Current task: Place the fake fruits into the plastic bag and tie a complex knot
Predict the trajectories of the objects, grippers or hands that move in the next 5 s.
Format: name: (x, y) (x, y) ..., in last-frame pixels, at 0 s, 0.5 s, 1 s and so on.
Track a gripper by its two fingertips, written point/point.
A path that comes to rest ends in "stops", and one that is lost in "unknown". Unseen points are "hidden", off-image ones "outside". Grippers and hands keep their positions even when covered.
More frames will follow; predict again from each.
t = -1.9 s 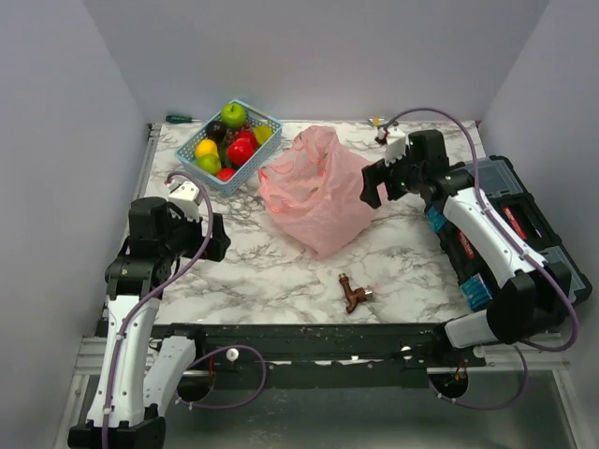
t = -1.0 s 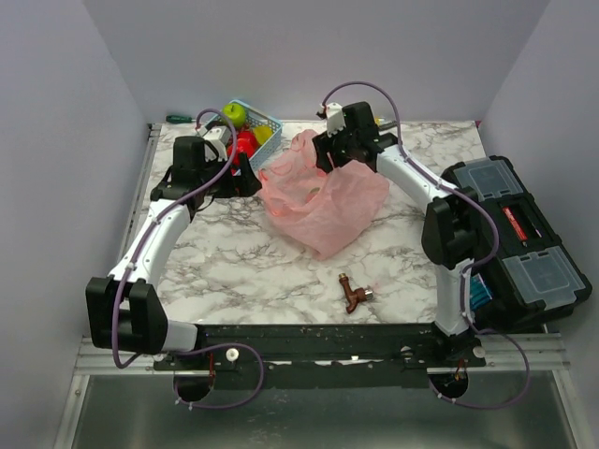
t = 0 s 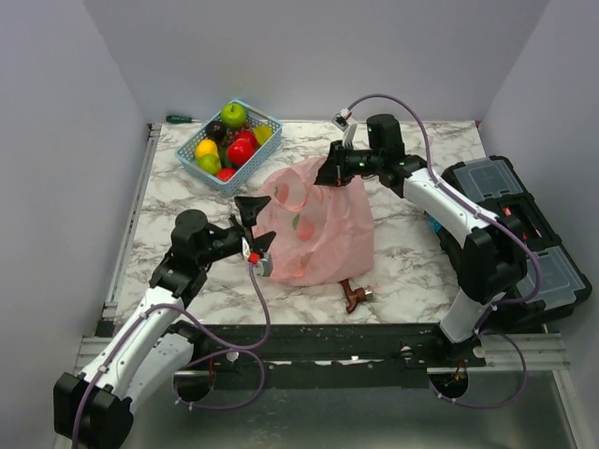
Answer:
pink plastic bag: (316, 224) (314, 232) (314, 235) (314, 236) (319, 232) (321, 228) (323, 226) (323, 219) (320, 199) (317, 215) (316, 222)
robot's left gripper: (271, 199)/(276, 231) (288, 194)/(285, 213) (288, 202)/(279, 215) (285, 201)/(285, 203) (270, 178)/(270, 178) (279, 174)/(279, 174) (287, 172)/(287, 172) (278, 126)/(281, 137) (234, 116)/(257, 141) (269, 179)/(278, 212) (294, 226)/(290, 258)
robot's right gripper: (309, 182)/(310, 182) (308, 193)/(308, 193) (307, 197)/(308, 197) (311, 200)/(311, 200) (323, 206)/(324, 203) (314, 191)/(323, 159) (286, 204)/(285, 169) (290, 186)/(290, 185) (321, 141)/(322, 141) (324, 168)/(325, 168) (320, 168)/(320, 168)

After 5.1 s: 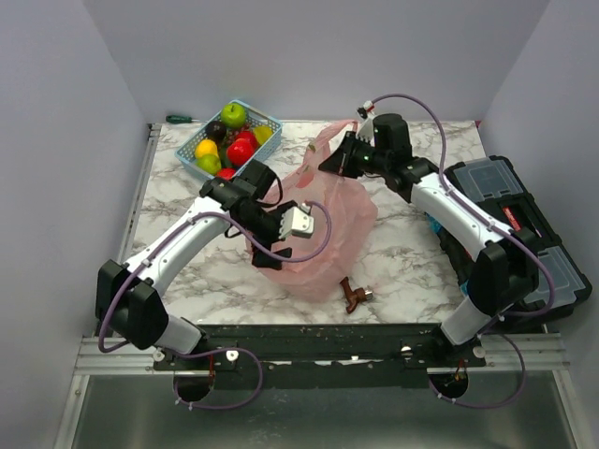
pink plastic bag: (316, 223) (309, 209) (316, 226) (316, 222) (316, 219) (316, 219) (316, 219) (317, 222) (317, 225) stops
blue plastic basket: (229, 147) (229, 147) (229, 147) (229, 147) (229, 147) (229, 151) (225, 172) (222, 182) stops
red apple: (241, 152) (241, 152) (241, 152) (241, 152) (241, 152) (239, 156) (233, 179) (231, 190) stops
green apple: (233, 115) (233, 115) (233, 115) (233, 115) (233, 115) (232, 119) (226, 136) (224, 148) stops
green pear: (209, 164) (209, 164) (209, 164) (209, 164) (209, 164) (211, 164) hidden hidden (196, 204) stops
red strawberry: (225, 175) hidden hidden (225, 175) (225, 175) (223, 180) (214, 201) (213, 215) stops
dark purple round fruit: (216, 131) (216, 131) (216, 131) hidden hidden hidden (210, 150) hidden hidden hidden hidden
dark green avocado: (226, 156) (226, 156) hidden (226, 156) (226, 156) (226, 156) hidden hidden hidden hidden (218, 195)
red pomegranate: (246, 139) (246, 139) (246, 139) (246, 139) (246, 139) (245, 144) (239, 164) (237, 176) stops
yellow-green starfruit: (262, 134) (262, 134) (262, 134) (262, 134) (262, 134) (261, 138) (256, 158) (255, 169) stops
bunch of red grapes: (231, 136) (231, 136) (231, 136) (231, 136) (231, 136) hidden (229, 152) hidden hidden hidden hidden
robot's left gripper: (287, 238)/(282, 269) (268, 232)/(268, 233) (239, 147)/(258, 176) (215, 133)/(218, 135) (213, 157)/(213, 157) (211, 171)/(212, 171) (205, 205)/(205, 205) (199, 185)/(223, 204) (211, 182)/(238, 176) (220, 194)/(242, 182) (222, 190)/(242, 179)
robot's right gripper: (321, 167)/(321, 167) (333, 156)/(334, 156) (338, 179)/(339, 179) (343, 174)/(344, 174) (344, 171)/(344, 171) (344, 171)/(344, 171) (344, 172)/(344, 172) (344, 178)/(345, 178) (344, 178)/(344, 178) (343, 183)/(343, 183) (343, 184)/(343, 184)

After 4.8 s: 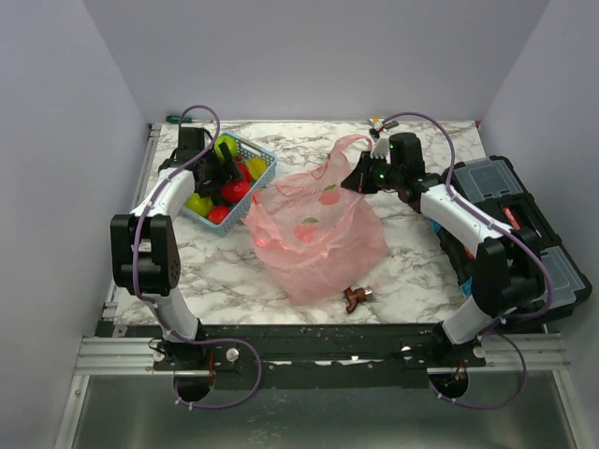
red apple: (235, 190) (235, 191) (240, 165) (269, 173) (307, 217) (312, 228) (321, 231) (322, 231) (324, 228) stops
robot's left gripper: (221, 190)/(243, 177) (220, 192)/(245, 180) (220, 184)/(242, 176) (267, 157)/(286, 179) (304, 206)/(309, 232) (304, 213)/(306, 244) (262, 143)/(285, 173) (207, 126)/(236, 136) (211, 126)/(238, 136) (211, 132)/(237, 144) (211, 137)/(236, 151)
robot's right gripper: (343, 184)/(343, 184) (343, 183)/(343, 183) (341, 183)/(342, 183) (331, 175)/(332, 175) (330, 175)/(331, 175) (331, 188)/(331, 188) stops

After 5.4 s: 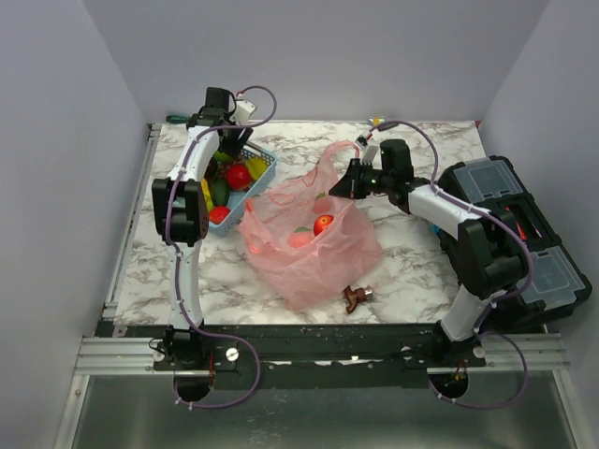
green apple: (224, 150) (253, 160) (281, 182) (294, 228) (288, 234) stops
green pear: (198, 204) (198, 204) (198, 204) (198, 204) (198, 204) hidden (198, 204) (198, 204) (204, 191) (248, 197) (304, 218)
robot's left gripper: (217, 142)/(234, 154) (218, 123)/(238, 136) (284, 182)/(292, 204) (290, 219)/(297, 239) (290, 210)/(301, 237) (232, 157)/(256, 175) (189, 186)/(215, 193) (191, 196)/(216, 201) (197, 190)/(209, 192) (251, 168)/(261, 174) (306, 208)/(313, 215)

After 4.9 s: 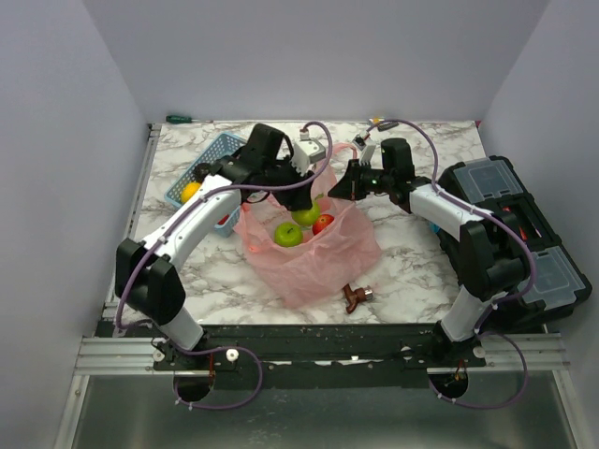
green pear: (305, 213) (299, 239) (308, 235) (308, 235) (308, 235) (308, 235) (308, 235) (308, 235) (310, 235) hidden hidden
red strawberry: (218, 215) hidden hidden (215, 213) (215, 214) (215, 214) hidden (297, 211) (300, 237) stops
dark purple round fruit: (203, 172) (203, 172) (203, 172) hidden hidden hidden hidden hidden (210, 188) hidden (214, 186)
robot's left gripper: (304, 197)/(311, 204) (298, 221)/(312, 236) (293, 192)/(312, 214) (231, 176)/(257, 190) (205, 200)/(230, 207) (208, 211)/(229, 216) (215, 169)/(229, 174) (291, 203)/(301, 213) (291, 221)/(308, 240) (259, 193)/(277, 220) (249, 236)/(251, 261)

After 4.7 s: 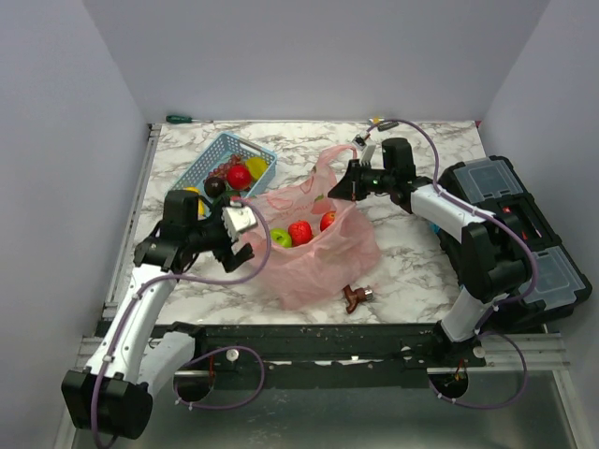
pink plastic bag: (309, 235) (309, 235) (310, 235) (304, 221) (299, 216) (299, 214) (293, 195) (296, 195) (307, 208) (311, 210) (312, 214)
red apple: (328, 223) (328, 223) (328, 223) (324, 221) (320, 223) (317, 221) (313, 197) (320, 200) (335, 222) stops
green apple: (279, 239) (279, 239) (279, 239) hidden hidden hidden (265, 199) (272, 208) (284, 221) hidden hidden
red strawberry: (299, 233) (299, 233) (299, 232) hidden (299, 239) (299, 238) (290, 205) (295, 204) (311, 222) stops
robot's left gripper: (242, 223)/(256, 254) (255, 237)/(255, 255) (256, 234)/(256, 247) (254, 190)/(254, 191) (252, 222)/(252, 222) (253, 218)/(253, 218) (231, 159)/(231, 160) (219, 191)/(219, 191) (206, 181)/(223, 207) (271, 142)/(283, 182) (341, 147)/(343, 185)
robot's right gripper: (329, 194)/(329, 194) (329, 194)/(329, 194) (329, 194)/(329, 194) (332, 176)/(332, 176) (335, 174)/(350, 165) (338, 138)/(348, 132) (345, 99)/(345, 99) (352, 158)/(352, 157) (353, 154)/(354, 154) (352, 163)/(352, 163) (353, 174)/(356, 169)

